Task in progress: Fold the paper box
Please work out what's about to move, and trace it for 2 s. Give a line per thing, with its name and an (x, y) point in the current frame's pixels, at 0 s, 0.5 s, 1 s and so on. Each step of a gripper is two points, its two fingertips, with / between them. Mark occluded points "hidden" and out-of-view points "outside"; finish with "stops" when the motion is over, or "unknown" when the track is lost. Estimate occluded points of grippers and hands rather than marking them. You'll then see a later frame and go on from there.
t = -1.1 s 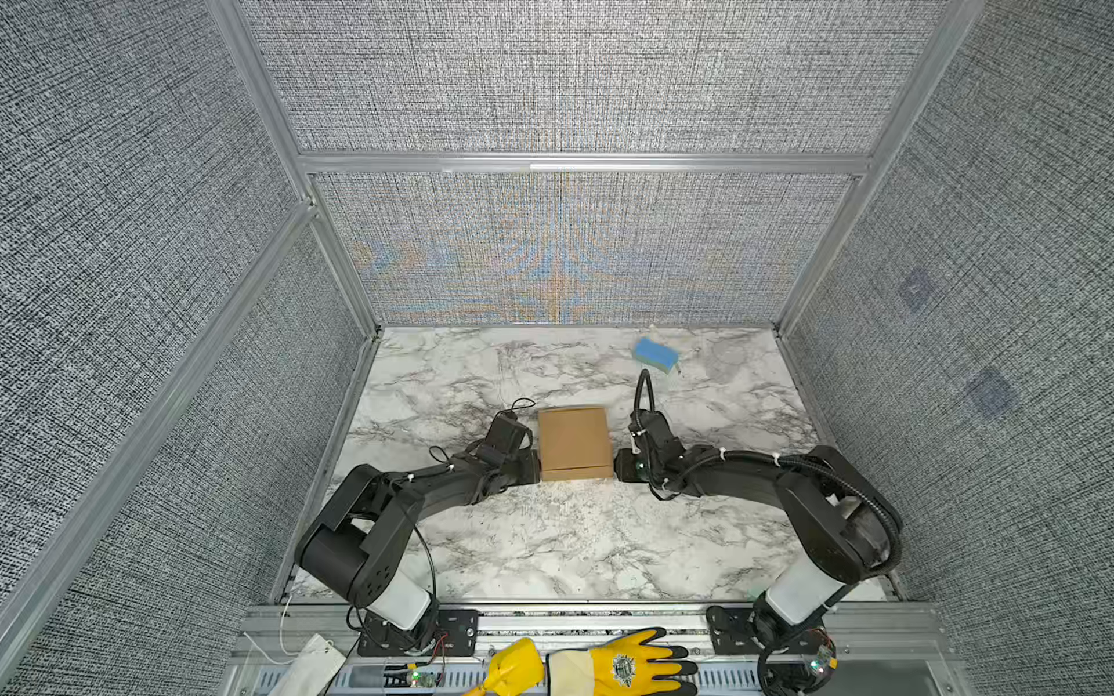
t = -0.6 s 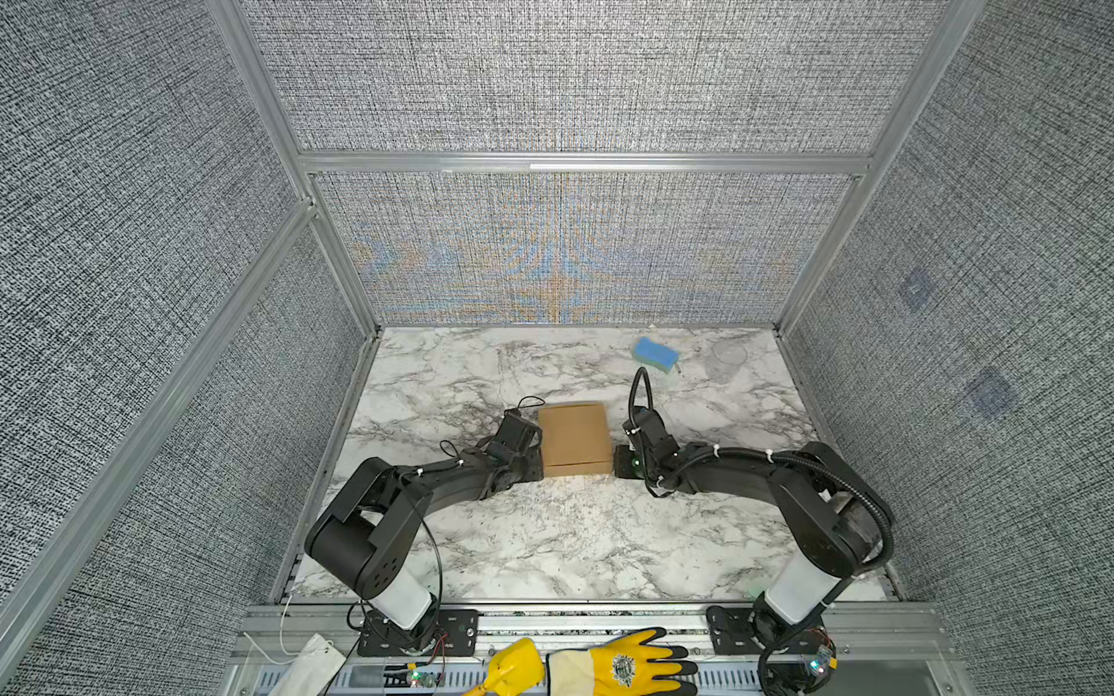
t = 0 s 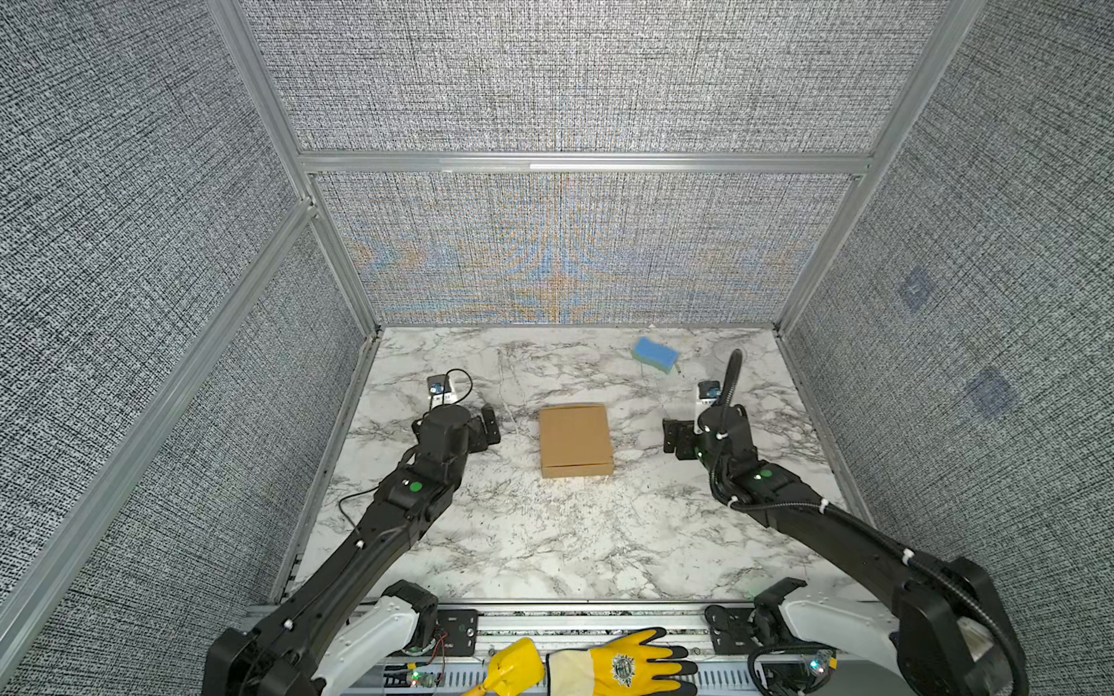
robot's left gripper: (439, 415)/(486, 406) (362, 446)/(406, 424) (380, 438)/(424, 425) (404, 433)/(448, 429) (400, 427)/(444, 423)
robot's right gripper: (664, 421)/(704, 420) (719, 424)/(762, 430) (738, 424)/(779, 434) (730, 427)/(770, 435) (718, 417)/(760, 421)

